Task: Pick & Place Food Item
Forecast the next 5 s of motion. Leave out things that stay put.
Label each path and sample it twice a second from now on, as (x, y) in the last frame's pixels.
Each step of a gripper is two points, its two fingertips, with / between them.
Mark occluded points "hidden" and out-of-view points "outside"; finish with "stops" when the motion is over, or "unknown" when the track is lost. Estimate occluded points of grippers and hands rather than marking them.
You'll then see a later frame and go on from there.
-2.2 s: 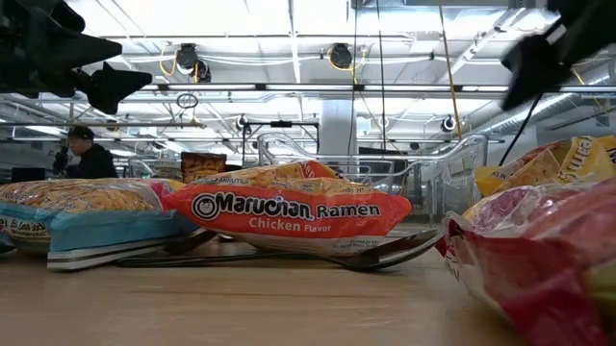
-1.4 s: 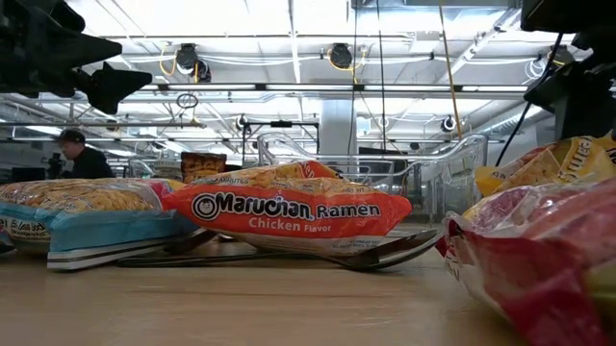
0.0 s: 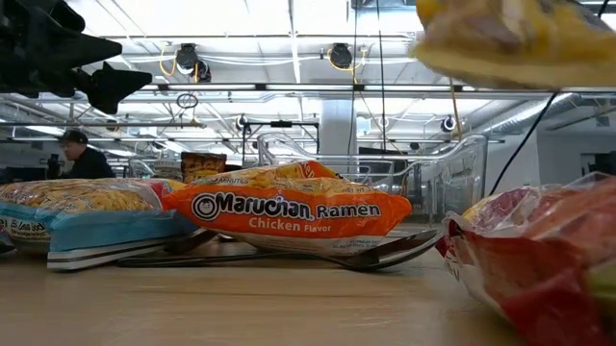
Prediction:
yellow snack packet: (520, 35) (443, 70) (365, 105) (337, 147) (342, 188) hidden hidden hidden hidden hidden hidden
robot's right gripper: outside (397, 12)/(397, 12) (351, 74)/(351, 74) (340, 119)/(340, 119) (335, 155)/(335, 155) (339, 156)/(340, 155) (341, 161)/(345, 152) (334, 100)/(343, 92) outside/(339, 15) outside outside/(561, 13)

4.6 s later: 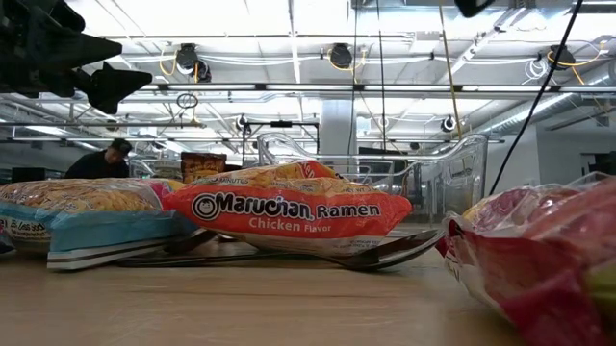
red ramen packet: (544, 258) (544, 258) (544, 258) (544, 258) (541, 258) (537, 259) (469, 162) (401, 65) (356, 89) (334, 141) (330, 174)
robot's right gripper: outside outside/(591, 47) outside outside outside outside outside outside (365, 56)/(365, 56) (341, 115)/(341, 115) (339, 141)/(339, 141)

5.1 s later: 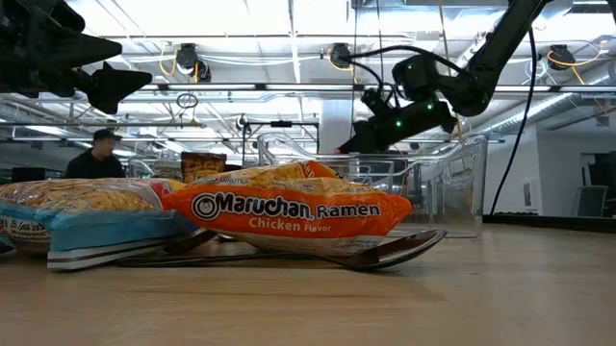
blue and yellow ramen packet: (91, 215) (91, 215) (91, 215) (91, 215) (91, 215) (91, 215) (91, 215) (91, 215) (94, 204) (98, 186) (130, 153)
robot's left gripper: (152, 76)/(123, 48) (152, 75)/(123, 48) (152, 75)/(123, 48) (152, 75)/(123, 48) (152, 75)/(123, 48) (151, 65)/(120, 29) (156, 96)/(138, 54) (142, 158)/(108, 125) (114, 220)/(89, 208) (116, 180)/(108, 173) (150, 86)/(150, 85)
robot's right gripper: (341, 148)/(341, 148) (347, 167)/(347, 167) (348, 167)/(355, 167) (366, 122)/(373, 129) (407, 63)/(394, 84) (441, 25)/(412, 54) (441, 26)/(412, 56) (441, 30)/(412, 58) (441, 30)/(412, 58) (441, 30)/(412, 58) (426, 33)/(404, 59)

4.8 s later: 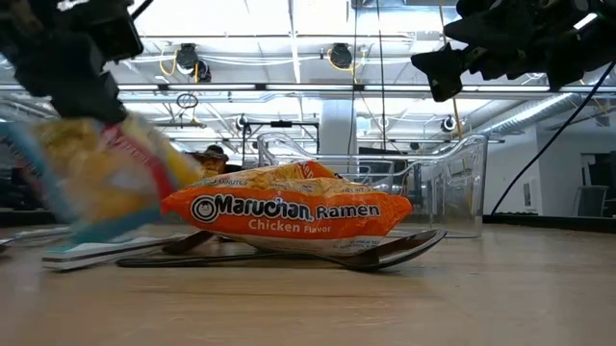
blue and yellow ramen packet: (100, 176) (174, 119) (242, 75) (277, 80) (280, 74) (288, 62) (296, 61) (305, 90) (316, 114) (334, 135) (337, 150)
robot's left gripper: (130, 117)/(130, 116) (183, 40)/(183, 40) (257, 41)/(257, 41) (283, 36)/(283, 36) (289, 30)/(288, 30) (293, 25)/(292, 25) outside outside (247, 12)/outside (247, 39)/(249, 28) (247, 41)/(248, 30)
robot's right gripper: (441, 30)/(412, 58) (409, 28)/(393, 53) (361, 11)/(348, 45) (316, 29)/(302, 70) (314, 19)/(299, 58) (313, 37)/(305, 57) (309, 46)/(309, 47) (309, 45)/(308, 45) (315, 86)/(315, 86) (337, 127)/(337, 127) (337, 129)/(337, 129)

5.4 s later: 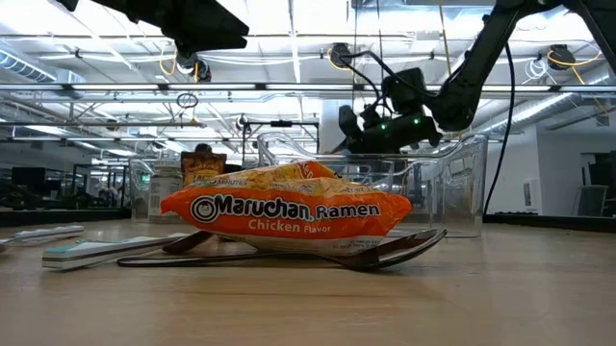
robot's left gripper: (247, 42)/(248, 30) (247, 43)/(248, 31) (247, 42)/(248, 31) (247, 42)/(248, 31) (247, 43)/(248, 30) (246, 44)/(247, 29) (123, 33)/outside outside outside outside (18, 35)/(18, 34)
robot's right gripper: (328, 157)/(328, 157) (330, 164)/(335, 168) (327, 142)/(340, 148) (331, 156)/(339, 161) (335, 158)/(340, 159) (331, 102)/(334, 108) (365, 86)/(362, 95) (363, 66)/(360, 79) (365, 61)/(361, 74) stops

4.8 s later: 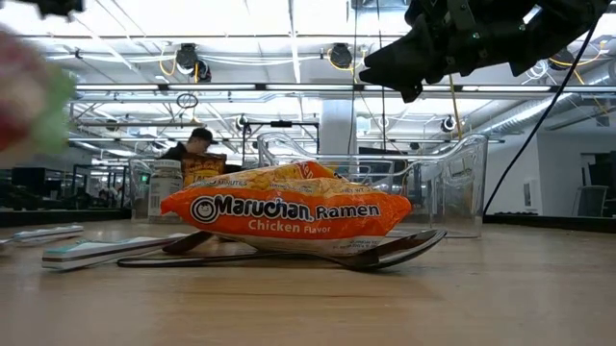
pink and green ramen packet: (17, 98) (140, 79) (263, 61) (282, 87) (282, 91) (295, 91) (312, 98) (329, 130) (345, 163) (347, 179) (346, 181)
robot's left gripper: outside (136, 68)/(136, 68) (248, 40)/(248, 40) (273, 69)/(273, 69) (275, 68)/(275, 68) (278, 65)/(277, 65) outside (257, 18)/(256, 16) stops
robot's right gripper: (365, 62)/(361, 74) (363, 60)/(360, 74) (348, 40)/(346, 67) (309, 43)/(309, 74) (301, 47)/(301, 72) (303, 62)/(303, 63) (325, 52)/(325, 52) (340, 99)/(340, 99) (337, 139)/(337, 139) (343, 153)/(343, 154) (348, 156)/(348, 158)

